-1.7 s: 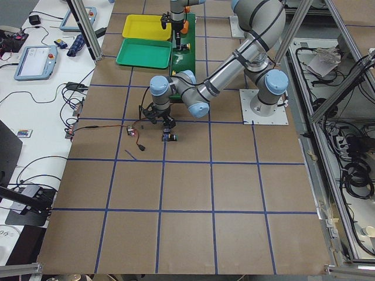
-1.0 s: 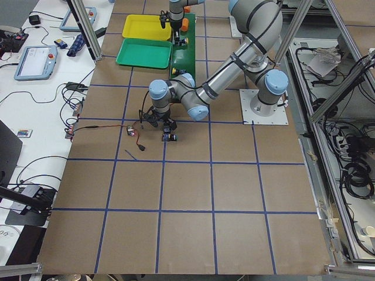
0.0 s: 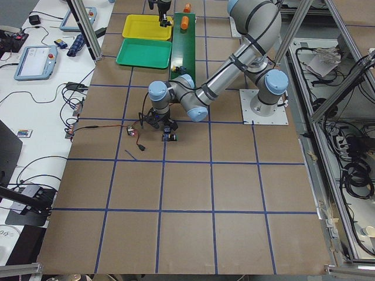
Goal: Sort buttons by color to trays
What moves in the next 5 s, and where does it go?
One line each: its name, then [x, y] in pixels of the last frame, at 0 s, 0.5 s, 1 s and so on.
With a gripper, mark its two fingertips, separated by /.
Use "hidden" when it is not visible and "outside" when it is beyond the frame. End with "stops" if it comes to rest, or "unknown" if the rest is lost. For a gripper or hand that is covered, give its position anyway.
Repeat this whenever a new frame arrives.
yellow-capped push button: [166, 23] [156, 27] [150, 29] [152, 30] stops
yellow-capped push button: [179, 69] [179, 66] [179, 64] [179, 62] [179, 60] [180, 58] [180, 57] hidden hidden hidden hidden
green-capped push button: [167, 130] [167, 130] [167, 130] [167, 130] [166, 128] [165, 124] [165, 114] [167, 97] [170, 85] [176, 85] [178, 85]
orange cylinder: [185, 22] [185, 20] [185, 19] [185, 17] [185, 16] [185, 15] [185, 14] hidden hidden hidden hidden
robot's left gripper: [171, 129]/[159, 121] [172, 129]/[159, 121] [172, 129]/[160, 121] [173, 129]/[160, 121] [173, 130]/[162, 123] [168, 128]/[163, 123] [164, 121]/[160, 116] [163, 103]/[162, 97] [168, 90]/[169, 84] [175, 90]/[177, 84] [176, 91]/[179, 84]
robot's right gripper: [156, 20]/[155, 16] [149, 25]/[148, 21] [149, 30]/[146, 22] [149, 30]/[146, 20] [155, 38]/[154, 27] [169, 36]/[168, 27] [174, 42]/[175, 33] [174, 47]/[176, 39] [177, 51]/[179, 43] [178, 54]/[180, 46] [178, 54]/[179, 49]

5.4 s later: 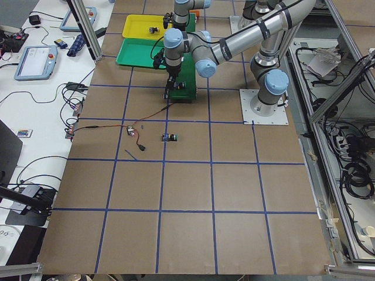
yellow-capped push button: hidden hidden [159, 9] [159, 8] [158, 9] [157, 15] [157, 21] stops
green-capped push button: [179, 85] hidden hidden hidden [178, 78] hidden hidden hidden [179, 69] [179, 67] [179, 65]
green-capped push button: [169, 138] [169, 138] [169, 138] [169, 138] [169, 136] [169, 128] [169, 119] [172, 104] [176, 85] stops
robot's left gripper: [172, 90]/[177, 78] [167, 102]/[169, 88] [165, 124]/[166, 109] [164, 137]/[165, 123] [165, 144]/[166, 130] [165, 141]/[166, 135] [164, 128]/[165, 123] [167, 101]/[168, 96] [174, 87]/[175, 83] [176, 89]/[177, 84] [175, 90]/[176, 85]
robot's right gripper: [177, 50]/[177, 47] [171, 40]/[171, 37] [160, 18]/[159, 15] [158, 8]/[156, 4] [156, 13]/[155, 10] [154, 18]/[153, 16] [156, 22]/[154, 17] [156, 16]/[153, 8] outside outside outside

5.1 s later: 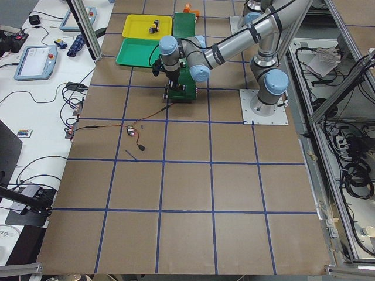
green-capped push button: [179, 65] [179, 63] [179, 61] [179, 60] [179, 58] [179, 56] [179, 54] [179, 52] [179, 50] [179, 48] [176, 41]
green-capped push button: [178, 88] [178, 86] [179, 84] [179, 82] [179, 79] [179, 77] [179, 75] [179, 73] [179, 71] [179, 69] [179, 67]
robot's left gripper: [175, 90]/[176, 85] [175, 89]/[177, 78] [177, 75]/[178, 62] [188, 65]/[188, 52] [194, 63]/[195, 51] [198, 61]/[199, 49] [196, 61]/[197, 49] [191, 60]/[192, 48] stops
robot's right gripper: outside outside outside outside [178, 1]/outside [177, 14]/[178, 6] [172, 31]/[173, 23] [171, 42]/[173, 35] [173, 48]/[174, 40] [179, 52]/[179, 44] [178, 50]/[178, 46]

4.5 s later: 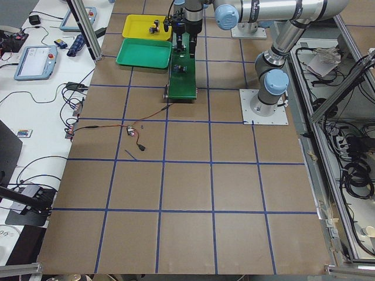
green-capped push button: [179, 48] [176, 41] [172, 33] [165, 27] [159, 27] [155, 36] [151, 45] stops
green-capped push button: [179, 68] [179, 66] [179, 64] [179, 63] [179, 61] [180, 59] [180, 57] [180, 56] [181, 55] [182, 54] [184, 53]
robot's right gripper: [179, 52]/[179, 44] [178, 50]/[177, 46] [171, 39]/[170, 35] [163, 26]/[162, 22] [156, 29]/[155, 25] [149, 39]/[148, 35] [152, 44]/[151, 35] [169, 49]/[168, 40] [177, 55]/[178, 47] [175, 54]/[175, 45] [181, 56]/[181, 47]

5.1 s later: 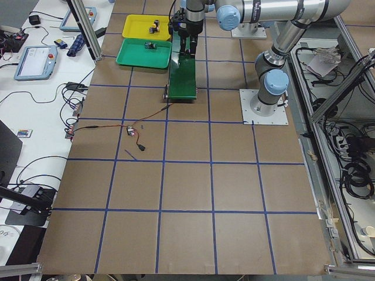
green-capped push button: [184, 53] [183, 52] [182, 50] [172, 45] [161, 38] [152, 38] [151, 51] [150, 55] stops
robot's right gripper: [182, 55]/[182, 46] [186, 51]/[186, 47] [184, 51]/[184, 48] [179, 45]/[179, 42] [167, 35]/[167, 32] [152, 38]/[151, 35] [149, 45]/[148, 38] [146, 38]/[146, 28] [152, 18]/[152, 9] outside outside

